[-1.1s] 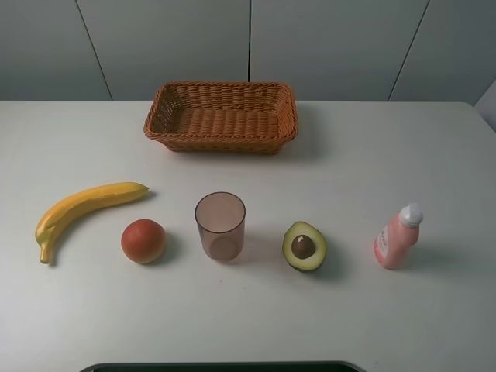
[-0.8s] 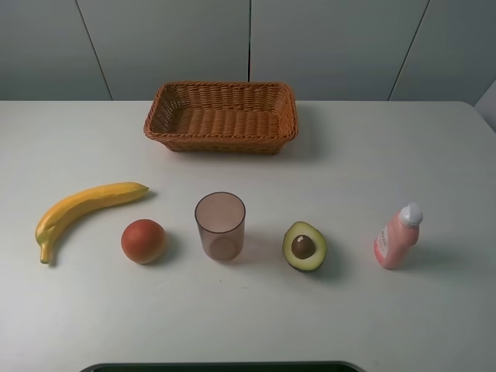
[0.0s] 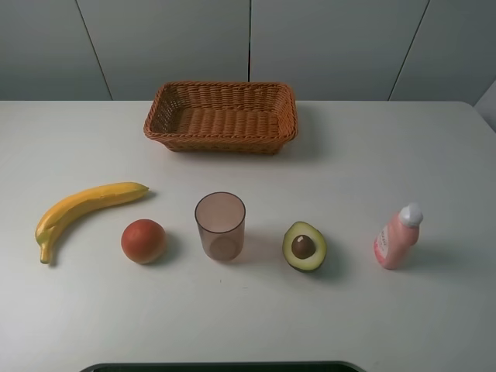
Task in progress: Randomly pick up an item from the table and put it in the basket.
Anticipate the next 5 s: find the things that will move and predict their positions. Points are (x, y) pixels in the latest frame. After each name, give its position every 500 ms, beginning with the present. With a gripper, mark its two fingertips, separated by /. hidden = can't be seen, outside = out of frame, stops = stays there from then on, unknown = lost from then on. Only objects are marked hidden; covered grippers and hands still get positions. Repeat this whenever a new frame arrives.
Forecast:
halved avocado: (305, 246) (305, 246) (305, 246) (305, 246) (305, 246) (305, 246) (305, 246) (305, 247) (305, 247) (305, 248) (302, 218)
black robot gripper: outside outside outside outside outside outside outside (291, 215)/(346, 207) (288, 231)/(339, 224) (286, 248)/(331, 241) (281, 229)/(323, 223)

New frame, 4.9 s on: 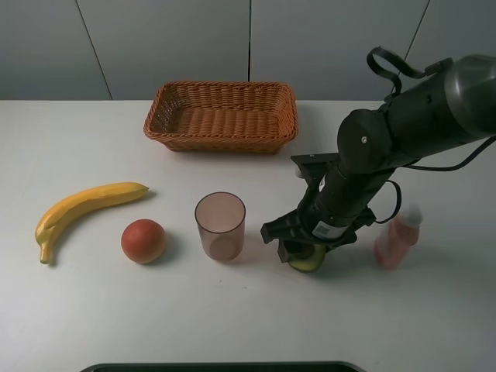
halved avocado: (305, 248) (293, 122) (277, 40) (250, 94) (249, 115) (240, 108) stops
black robot gripper: (284, 260)/(325, 254) (270, 130)/(313, 125) (255, 45)/(296, 41) (235, 100)/(266, 96) (227, 114)/(275, 105) (238, 64)/(290, 45) outside outside outside outside outside

